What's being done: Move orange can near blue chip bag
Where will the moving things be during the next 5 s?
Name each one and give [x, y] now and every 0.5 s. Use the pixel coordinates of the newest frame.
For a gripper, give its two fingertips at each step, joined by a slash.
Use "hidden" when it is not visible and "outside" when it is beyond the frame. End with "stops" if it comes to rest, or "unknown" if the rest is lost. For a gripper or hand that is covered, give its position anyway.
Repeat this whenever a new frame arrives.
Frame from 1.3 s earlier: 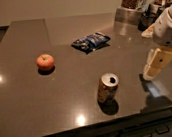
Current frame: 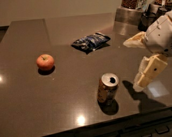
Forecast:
orange soda can: [108, 89] [108, 89] [108, 89] [107, 87] [105, 80] [102, 73] [97, 64] [92, 55] [91, 51] [93, 49] [93, 48]
white robot gripper with tan fingers: [124, 44]/[137, 90] [115, 54]/[126, 96] [106, 65]/[114, 102] [99, 71]/[105, 102] [98, 67]/[101, 89] [96, 61]/[97, 77] [92, 53]/[92, 66] [88, 45]/[86, 56] [87, 41]/[86, 51] [89, 40]/[87, 50] [89, 39]/[88, 50]

